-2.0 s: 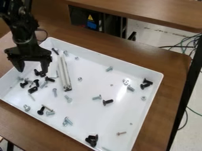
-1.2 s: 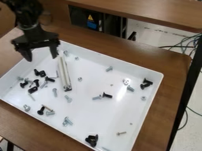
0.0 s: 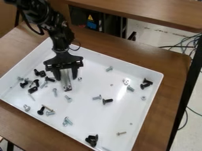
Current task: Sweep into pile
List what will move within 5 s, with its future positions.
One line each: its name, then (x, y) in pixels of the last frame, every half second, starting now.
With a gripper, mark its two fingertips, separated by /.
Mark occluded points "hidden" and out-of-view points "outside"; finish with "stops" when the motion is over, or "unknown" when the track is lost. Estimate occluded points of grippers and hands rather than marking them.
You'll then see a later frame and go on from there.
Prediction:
aluminum extrusion bar: (64, 73) (68, 70) (96, 82) (110, 103) (123, 111) (135, 101) (140, 96) (114, 84) (71, 65) (52, 61) (39, 65)
black countersunk screw: (107, 101) (107, 100) (107, 96) hidden hidden (107, 95) (107, 95) (91, 89) (64, 79) (45, 76) (34, 82)
black countersunk screw: (145, 86) (145, 86) (145, 86) (145, 86) (145, 86) hidden hidden hidden hidden (28, 70) (23, 74)
black countersunk screw: (50, 79) (50, 79) (50, 79) (50, 79) (50, 79) (50, 79) (50, 79) (50, 79) (50, 79) (50, 79) (50, 85)
short black screw: (37, 73) (37, 73) (37, 73) (37, 73) (37, 73) (37, 73) (37, 73) (37, 73) (37, 73) (36, 73) (31, 76)
black T-nut: (42, 74) (42, 74) (42, 74) (42, 74) (42, 74) (42, 74) (42, 74) (42, 74) (42, 74) (38, 72) (32, 75)
silver bolt: (97, 97) (97, 97) (97, 97) (97, 97) (97, 97) (97, 97) (97, 97) (94, 98) (88, 98) stops
silver bolt: (131, 88) (131, 88) (131, 88) hidden hidden hidden hidden hidden hidden (38, 66) hidden
silver hex nut: (143, 98) (143, 98) (143, 98) (143, 98) (143, 98) hidden hidden hidden (151, 84) stops
black robot gripper: (59, 81)/(74, 79) (62, 78)/(75, 79) (86, 86)/(98, 93) (99, 105)/(108, 114) (112, 112)/(120, 122) (124, 104)/(134, 111) (131, 99)/(143, 105) (107, 89)/(118, 92) (66, 72)/(78, 72) (47, 68)/(58, 67) (33, 71)/(45, 71)

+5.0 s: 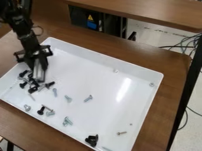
aluminum extrusion bar: (39, 65) (73, 59) (106, 91) (102, 97) (73, 86) (44, 75) (37, 71) (65, 80) (93, 89) (96, 102) (72, 100)
black countersunk screw: (34, 82) (33, 80) (33, 80) hidden hidden hidden hidden hidden (27, 80) stops
black countersunk screw: (50, 85) (52, 86) (52, 86) (49, 84) (43, 81) (38, 77) (34, 75) stops
short black screw: (31, 76) (30, 75) (30, 75) hidden hidden hidden hidden hidden (30, 69) stops
black round-head screw: (23, 85) (19, 83) (19, 83) (17, 85) (13, 90) (9, 94) (7, 97) stops
short black screw: (36, 84) (35, 85) (35, 85) hidden hidden hidden hidden hidden (25, 80) stops
black T-nut: (33, 90) (33, 90) (33, 90) (28, 90) (21, 91) (13, 92) (9, 92) stops
silver bolt: (88, 98) (88, 98) (88, 98) hidden hidden hidden hidden hidden (18, 84) stops
silver bolt: (68, 99) (68, 99) (68, 99) (58, 97) (42, 94) (25, 92) (15, 90) stops
silver bolt: (55, 92) (55, 92) (55, 92) (47, 91) (34, 89) (21, 87) (13, 86) stops
silver bolt: hidden (31, 70) (31, 70) hidden hidden hidden hidden hidden (36, 68) stops
silver bolt: (68, 121) (68, 121) (68, 121) (68, 121) (68, 121) (68, 121) (68, 121) (68, 121) (68, 121) (68, 121) (59, 121)
silver hex nut: hidden (37, 77) (38, 77) (38, 76) (39, 74) stops
black robot gripper: (33, 71)/(45, 71) (65, 65)/(78, 67) (98, 97)/(110, 101) (93, 103)/(106, 107) (64, 91)/(76, 95) (35, 79)/(47, 84) (28, 76)/(40, 80) (56, 86)/(68, 90) (84, 96)/(96, 100) (86, 106)/(98, 112) (63, 102)/(74, 109)

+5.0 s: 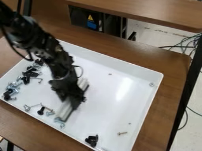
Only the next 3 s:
aluminum extrusion bar: (72, 100) (55, 96) (37, 85) (30, 78) (39, 72) (79, 78) (104, 92)
black countersunk screw: (27, 80) (27, 80) hidden hidden (20, 78) stops
black countersunk screw: (34, 75) (34, 75) hidden hidden hidden (33, 68) (33, 68)
short black screw: (25, 80) (25, 80) hidden (14, 83) (16, 85) stops
black round-head screw: (41, 111) (37, 106) (28, 91) hidden (18, 87) stops
silver bolt: (18, 84) (18, 84) (18, 84) hidden (13, 91) stops
silver bolt: (13, 86) (13, 86) (12, 87) (9, 87) stops
silver bolt: (59, 121) (40, 117) (27, 108) stops
short silver bolt: (50, 113) hidden hidden hidden (18, 94) (23, 94) (28, 92)
short silver bolt: (27, 108) (25, 107) (20, 105) stops
silver hex nut: (40, 73) hidden hidden hidden hidden (33, 72) (33, 72)
black robot gripper: (63, 102)/(74, 109) (46, 98)/(57, 106) (28, 86)/(39, 94) (21, 79)/(31, 87) (29, 74)/(42, 79) (70, 81)/(82, 87) (95, 95)/(109, 101)

